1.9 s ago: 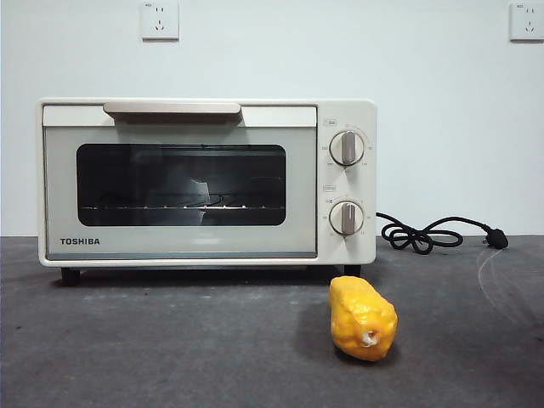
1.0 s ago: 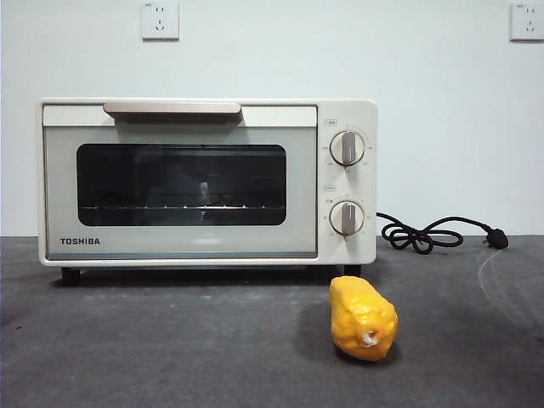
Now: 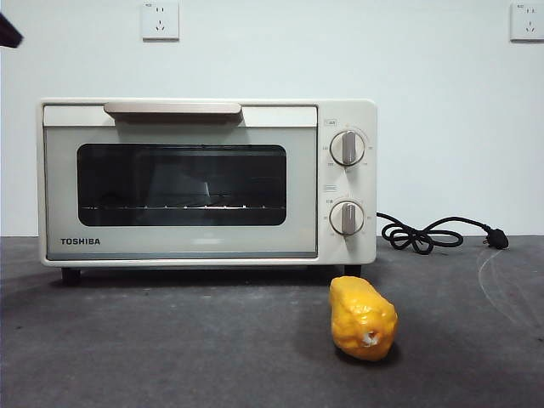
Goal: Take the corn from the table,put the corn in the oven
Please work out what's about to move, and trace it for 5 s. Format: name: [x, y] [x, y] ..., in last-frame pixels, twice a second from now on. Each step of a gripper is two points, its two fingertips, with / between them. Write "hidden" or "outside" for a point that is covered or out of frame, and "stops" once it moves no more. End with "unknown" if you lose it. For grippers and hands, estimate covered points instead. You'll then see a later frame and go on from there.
yellow corn cob: [363, 319] [363, 319] [363, 319] [363, 319] [353, 320] [276, 209] hidden hidden hidden hidden hidden
left gripper: [16, 46]/[22, 38] [63, 20]/[70, 12] [77, 18]/[83, 10] [77, 18]/[84, 11] [78, 20]/[85, 12] [115, 25]/[121, 16] [133, 46]/[139, 38] [164, 59]/[169, 53] [174, 97]/[182, 93] [166, 105]/[174, 102] [155, 118]/[164, 115]
right gripper: outside outside [393, 64]/[443, 108] [323, 200]/[411, 231] [307, 283]/[379, 298] [243, 189]/[298, 196] outside outside outside outside outside

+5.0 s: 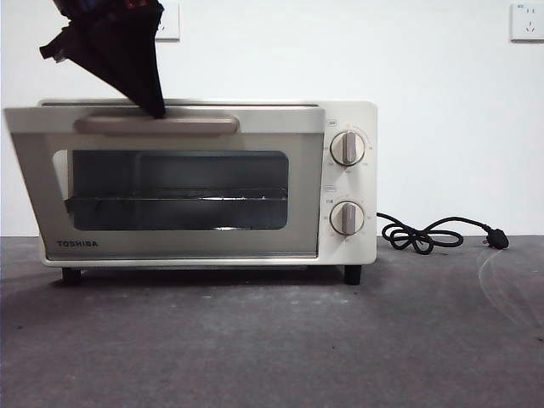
yellow corn cob: hidden hidden hidden hidden [119, 15] [119, 113] [153, 168] [198, 180] [180, 193] [167, 197] [164, 197]
oven door with glass window: [173, 183] [167, 192] [163, 268] [163, 274] stops
right gripper: outside outside outside outside outside [114, 142]/[139, 121] [154, 181]/[170, 159] [200, 191]/[211, 169] [183, 203]/[207, 164] [89, 129]/[137, 96] outside

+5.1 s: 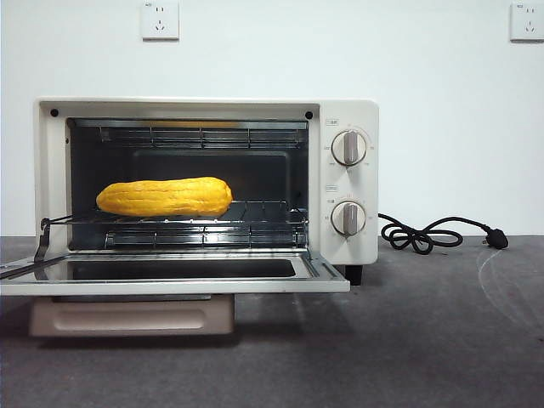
yellow corn cob: [164, 197] [164, 197] [164, 197] [164, 197] [164, 197] [166, 190] [173, 181] [182, 190] stops
oven door with glass window: [163, 275] [163, 275] [163, 275] [163, 275] [163, 275] [163, 250] [167, 201] [180, 182] stops
left gripper: outside outside outside outside outside outside [22, 201]/[26, 196] [41, 144]/[45, 138] [39, 143]/[43, 137] [29, 131]/[32, 127] outside

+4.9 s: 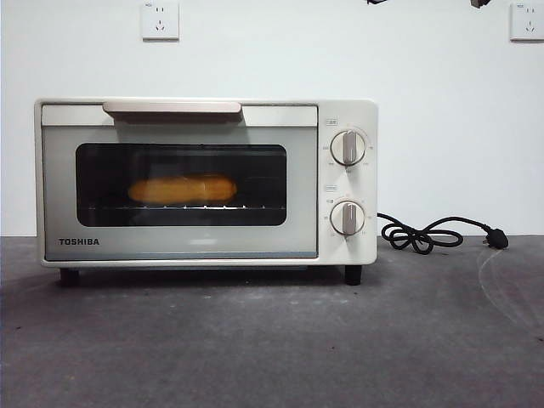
right gripper: [367, 1]/[373, 3] [378, 17]/[385, 22] [406, 45]/[415, 50] [420, 58]/[431, 63] [421, 59]/[431, 64] [420, 59]/[430, 64] [420, 59]/[431, 64] [421, 59]/[431, 64] [421, 59]/[431, 64] [449, 92]/[458, 98] [477, 124]/[484, 130]

